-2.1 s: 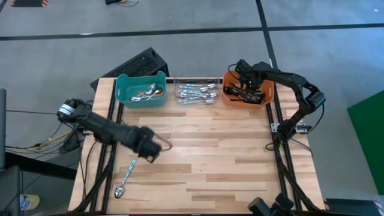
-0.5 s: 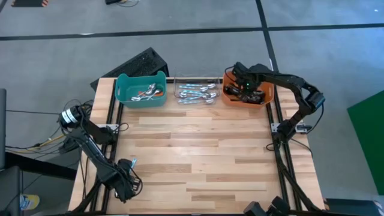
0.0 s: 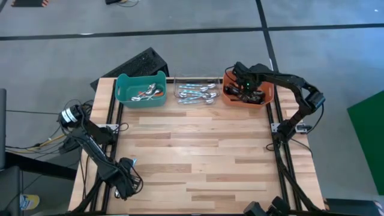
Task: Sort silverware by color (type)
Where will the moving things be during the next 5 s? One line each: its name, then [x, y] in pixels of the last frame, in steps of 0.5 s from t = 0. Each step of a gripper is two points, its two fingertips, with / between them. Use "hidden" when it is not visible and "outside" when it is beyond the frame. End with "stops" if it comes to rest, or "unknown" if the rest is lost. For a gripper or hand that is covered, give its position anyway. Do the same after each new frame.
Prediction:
spoon with light blue handle: [125, 179] [125, 179] [126, 179] [131, 176] [143, 159] [156, 126] [164, 100] [173, 74] [194, 72] [193, 75] [191, 85]
robot's left gripper: [120, 180]/[125, 182] [121, 180]/[126, 182] [125, 181]/[126, 181] [132, 180]/[132, 180] [143, 161]/[143, 161] [157, 131]/[157, 131] [171, 103]/[172, 103] [178, 80]/[178, 80] [199, 76]/[199, 76] [190, 75]/[190, 76] [189, 88]/[189, 88]
robot's right gripper: [249, 93]/[252, 89] [248, 93]/[252, 89] [248, 93]/[252, 89] [248, 93]/[252, 89] [249, 93]/[252, 89] [235, 85]/[238, 81] [215, 89]/[216, 85] stops

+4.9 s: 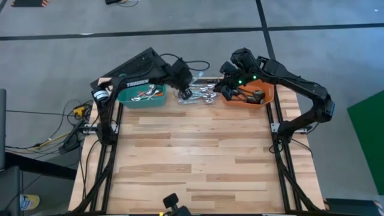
spoon with light blue handle: [190, 83] [194, 90] [196, 93] stops
robot's left gripper: [189, 86]/[189, 86] [190, 89]/[191, 91] [190, 77]/[193, 81] [142, 53]/[147, 58] [128, 75]/[133, 79] [144, 91]/[147, 94] [149, 101]/[152, 104] [149, 106]/[153, 109] [149, 114]/[152, 117] [145, 119]/[149, 123] [146, 115]/[149, 118]
robot's right gripper: [213, 91]/[214, 87] [213, 91]/[214, 87] [217, 88]/[219, 84] [251, 75]/[252, 70] [253, 92]/[254, 87] [243, 108]/[244, 103] [241, 116]/[241, 112] [240, 118]/[240, 114] [240, 113]/[241, 109] [240, 113]/[241, 109] [240, 119]/[240, 115]

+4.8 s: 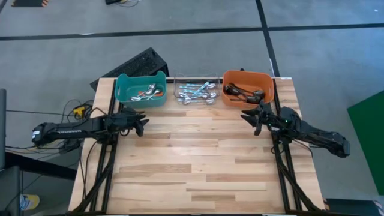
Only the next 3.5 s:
robot's left gripper: [146, 117]/[149, 120] [145, 113]/[148, 116] [146, 109]/[148, 112] stops
robot's right gripper: [241, 115]/[242, 111] [240, 125]/[239, 120] stops

